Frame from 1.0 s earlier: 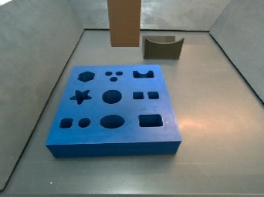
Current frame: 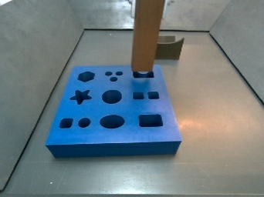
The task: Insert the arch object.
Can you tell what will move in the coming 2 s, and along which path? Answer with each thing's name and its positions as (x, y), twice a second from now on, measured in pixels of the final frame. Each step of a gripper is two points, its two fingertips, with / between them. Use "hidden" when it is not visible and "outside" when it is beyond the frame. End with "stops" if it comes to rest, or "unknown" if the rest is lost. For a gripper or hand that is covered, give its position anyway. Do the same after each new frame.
brown arch block: (147, 30) (148, 40) (148, 50) (149, 57) (149, 60)
robot gripper: (133, 18)/(163, 18) (135, 28)/(164, 30) (137, 39)/(164, 41) (137, 46)/(164, 48) (137, 50)/(163, 52)

